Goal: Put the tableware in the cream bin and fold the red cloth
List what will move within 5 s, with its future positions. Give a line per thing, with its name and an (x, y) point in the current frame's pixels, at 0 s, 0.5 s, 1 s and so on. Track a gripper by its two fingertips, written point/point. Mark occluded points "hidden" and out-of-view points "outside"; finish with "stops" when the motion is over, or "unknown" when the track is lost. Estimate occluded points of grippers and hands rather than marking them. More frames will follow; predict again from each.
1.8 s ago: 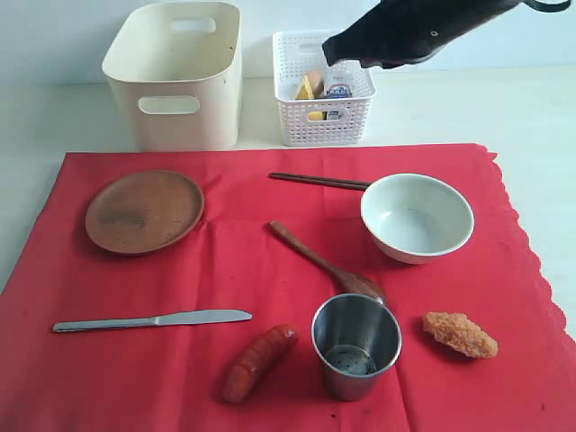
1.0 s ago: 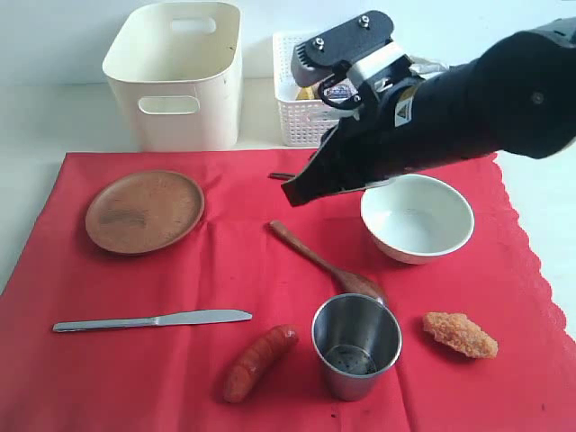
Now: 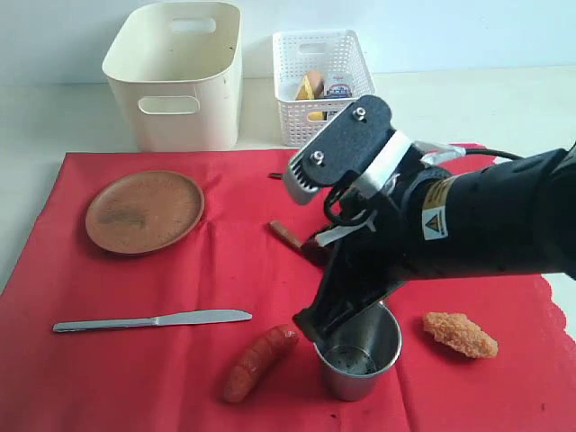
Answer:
red sausage: (258, 362) (258, 362) (258, 362) (256, 361) (246, 334) (236, 296) (242, 200) (286, 82) (314, 53) (322, 50) (327, 46)
steel cup: (356, 346) (356, 346) (356, 346) (362, 337) (387, 338) (399, 339) stops
robot's right gripper: (308, 254)/(308, 253) (271, 289)/(278, 279) (251, 385)/(259, 306) (254, 389)/(256, 322) (258, 372)/(258, 336) (241, 333)/(244, 296) (244, 231)/(258, 203) (281, 106)/(305, 89) (292, 61)/(317, 52) (309, 59)/(332, 54) (315, 51)/(339, 46)

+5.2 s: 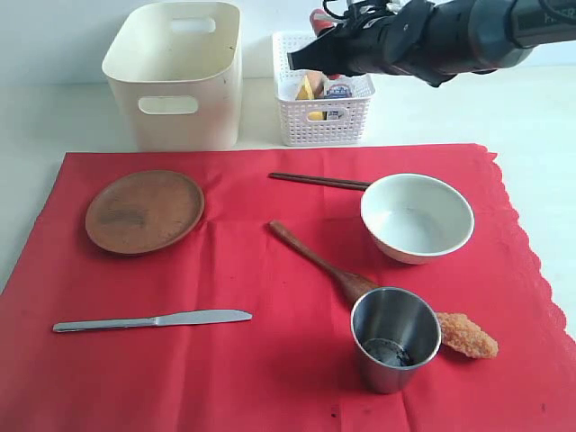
red sausage: (328, 44) (332, 52) (333, 61) (318, 84) (311, 93) stops
fried chicken piece: (460, 335) (460, 335) (460, 335) (460, 335) (460, 335) (460, 335) (460, 335) (460, 335) (463, 335) (476, 329) (464, 238)
robot's right gripper: (315, 53)/(339, 48) (322, 60)/(346, 55) (324, 66)/(347, 61) (300, 19)/(349, 2) outside (451, 51)/(451, 50) (506, 210)/(513, 207) (452, 343)/(503, 308) (438, 342)/(488, 310) (445, 349)/(479, 328) (488, 249)/(531, 229)

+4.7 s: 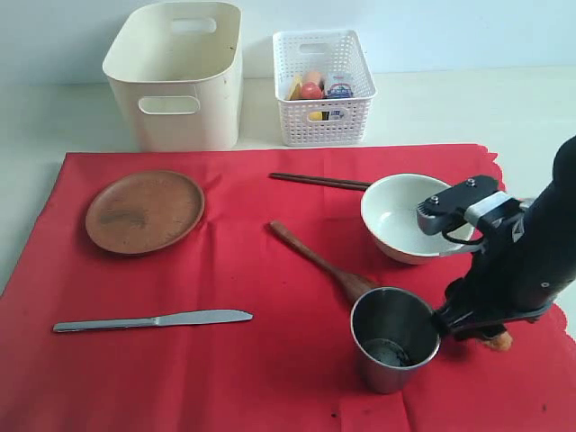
fried chicken piece: (483, 324) (451, 181) (414, 64) (392, 48) (380, 31) (354, 26) (317, 27) (317, 55) (317, 81) (317, 95) hidden
robot's right gripper: (451, 334)/(487, 313) (467, 178)/(511, 157) (387, 76)/(421, 63) (371, 45)/(404, 33) (362, 33)/(395, 21) (338, 35)/(369, 20) (302, 35)/(333, 18) (304, 66)/(333, 51) (298, 68)/(335, 48) (307, 56)/(352, 33) (348, 33)/(380, 22)

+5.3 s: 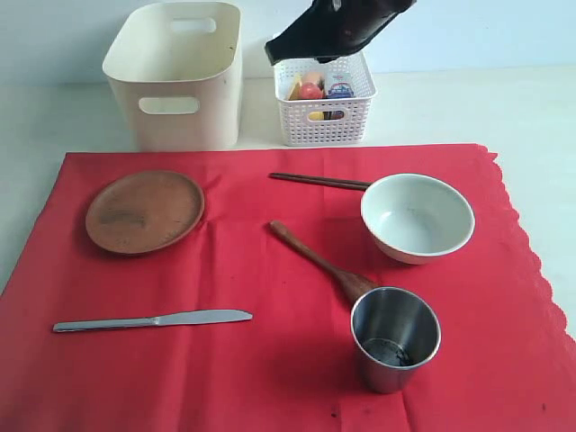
brown wooden plate: (145, 212) (145, 212) (145, 212) (145, 212) (139, 217) (139, 223) (160, 214) (180, 188) (200, 155) (241, 91) (280, 46)
robot's right gripper: (311, 51)/(326, 45) (261, 100)/(273, 94) (207, 168)/(207, 168) (187, 187)/(215, 185) (171, 212)/(199, 207) (177, 206)/(186, 205) (217, 174)/(222, 174) (230, 155)/(235, 156) (248, 128)/(252, 130) (293, 76)/(296, 80) (329, 45)/(332, 49)

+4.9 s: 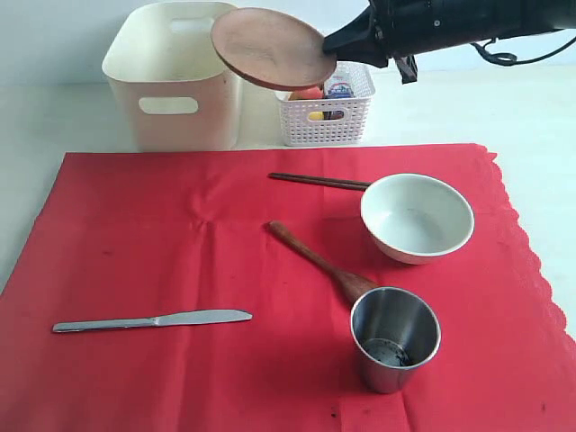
brown wooden plate: (274, 49) (303, 37) (312, 41) (321, 54) (323, 62) (323, 65) (323, 62) (316, 31) (262, 4) (208, 17) (184, 23)
robot's right gripper: (324, 47)/(326, 52) (350, 36)/(353, 40) (357, 38)/(360, 41) (365, 48)/(368, 51) (362, 54)/(370, 61) (356, 51)/(373, 65) (359, 59)/(365, 62) (357, 18)/(361, 21) outside outside outside

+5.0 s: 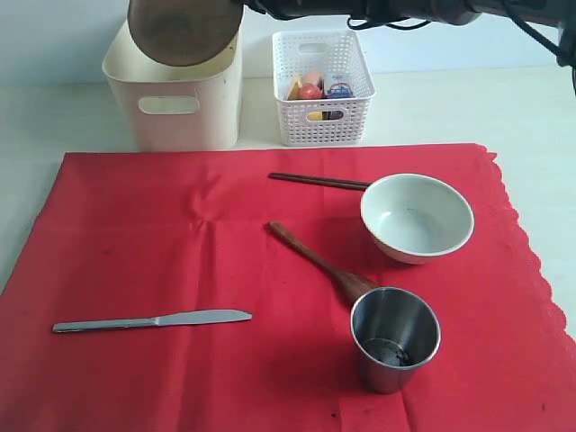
brown wooden plate: (184, 23) (179, 82) (176, 105) stops
white bowl: (417, 218) (417, 218) (417, 218) (417, 218) (416, 210) (415, 198) (361, 129) (240, 28) (185, 28) (192, 52) (188, 75)
robot's right gripper: outside outside outside (461, 14)/(461, 14) (436, 175)/(478, 166) (428, 212)/(457, 205) (421, 110)/(424, 110) (251, 10)/(254, 10) outside (194, 12)/(229, 9) outside

